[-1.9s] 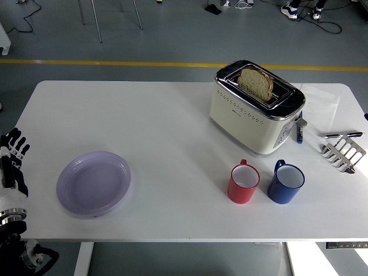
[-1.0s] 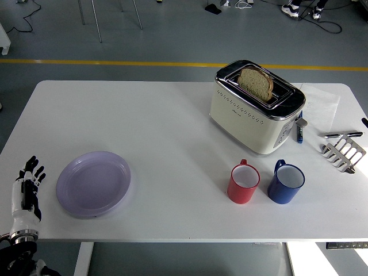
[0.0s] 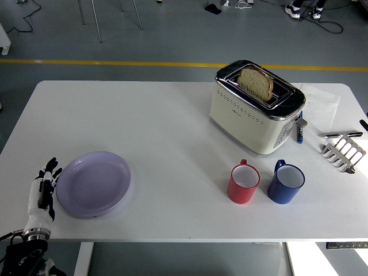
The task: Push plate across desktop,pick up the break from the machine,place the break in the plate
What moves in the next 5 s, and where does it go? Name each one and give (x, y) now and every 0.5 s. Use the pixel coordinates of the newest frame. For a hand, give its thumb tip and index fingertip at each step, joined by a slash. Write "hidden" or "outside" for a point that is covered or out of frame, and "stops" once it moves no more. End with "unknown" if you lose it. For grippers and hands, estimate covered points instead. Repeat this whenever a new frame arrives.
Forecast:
purple plate: (93, 183) (99, 185) (106, 186) (114, 187) (123, 188) (131, 190) (137, 192) (143, 193) (149, 194) (153, 195) (158, 195)
left robot hand: (49, 165)/(55, 158) (58, 163)/(64, 156) (66, 163)/(73, 156) (74, 164)/(80, 156) (83, 164)/(90, 156) (90, 162)/(97, 155) (97, 160)/(104, 153) (103, 160)/(112, 154) (110, 160)/(119, 154) (116, 159)/(125, 153) (121, 158)/(131, 153)

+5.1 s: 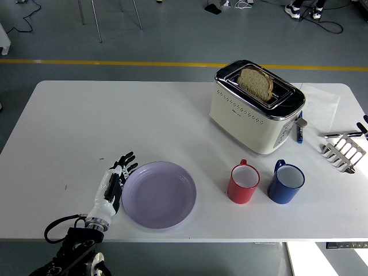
purple plate: (159, 195) (164, 196) (168, 197) (173, 197) (176, 198) (180, 199) stops
left robot hand: (122, 158)/(132, 153) (129, 158)/(139, 152) (135, 156)/(145, 152) (140, 156)/(149, 151) (145, 155)/(155, 150) (149, 156)/(159, 151) (123, 147)/(132, 141) (61, 128)/(70, 121) (43, 122)/(52, 115) stops
right robot hand: (358, 124)/(365, 116) (357, 123)/(364, 116) (357, 123)/(364, 116) (357, 123)/(364, 116) (357, 123)/(364, 116) (357, 123)/(364, 116) (358, 121)/(364, 113) (353, 96)/(361, 78) (305, 55)/(309, 44) (258, 71)/(265, 39) (243, 76)/(251, 47)

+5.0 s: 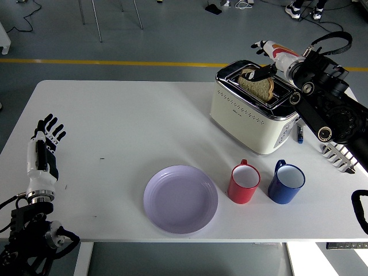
slice of bread: (254, 91) (254, 91) (254, 91) (254, 91) (254, 91) (254, 90) (251, 78) (251, 55) (241, 38) (207, 75) (194, 130)
right robot hand: (243, 76)/(251, 47) (240, 85)/(248, 61) (247, 85)/(253, 64) (249, 85)/(256, 67) (252, 85)/(259, 68) (253, 82)/(258, 67) (249, 69)/(252, 54) (248, 43)/(250, 28) (241, 24)/(244, 10) (211, 58)/(215, 45) (195, 112)/(199, 100)

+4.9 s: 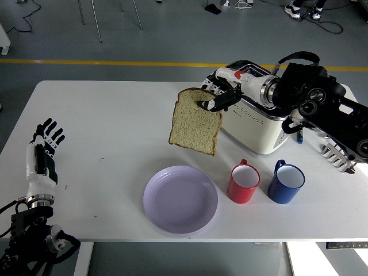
slice of bread: (196, 121) (183, 166) (174, 175) (177, 193) (178, 195) (185, 195) (187, 195) (185, 198) stops
left robot hand: (40, 126)/(51, 118) (39, 127)/(50, 120) (38, 128)/(48, 121) (36, 127)/(49, 121) (36, 126)/(49, 120) (35, 125)/(47, 119) (35, 126)/(44, 119) (37, 128)/(42, 119) (36, 129)/(43, 119) (30, 122)/(39, 112) (15, 107)/(30, 97)
right robot hand: (198, 103)/(201, 91) (186, 148)/(189, 136) (178, 158)/(181, 146) (176, 177)/(177, 164) (177, 178)/(179, 167) (183, 178)/(182, 166) (184, 176)/(178, 165) (179, 168)/(172, 155) (173, 120)/(167, 101) (246, 31)/(246, 18) (330, 48)/(323, 33)

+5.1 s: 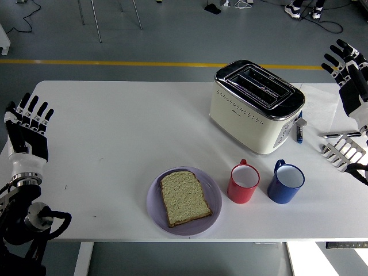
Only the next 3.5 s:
left robot hand: (11, 103)/(28, 94) (22, 100)/(41, 93) (44, 97)/(61, 96) (56, 95)/(74, 95) (58, 97)/(76, 97) (57, 98)/(75, 98) (39, 97)/(60, 94) (17, 108)/(41, 99)
right robot hand: (347, 57)/(338, 41) (364, 92)/(348, 70) (358, 113)/(347, 91) (361, 113)/(350, 92) (357, 114)/(346, 93) (354, 117)/(343, 95) (367, 108)/(355, 94) (367, 112)/(367, 95)

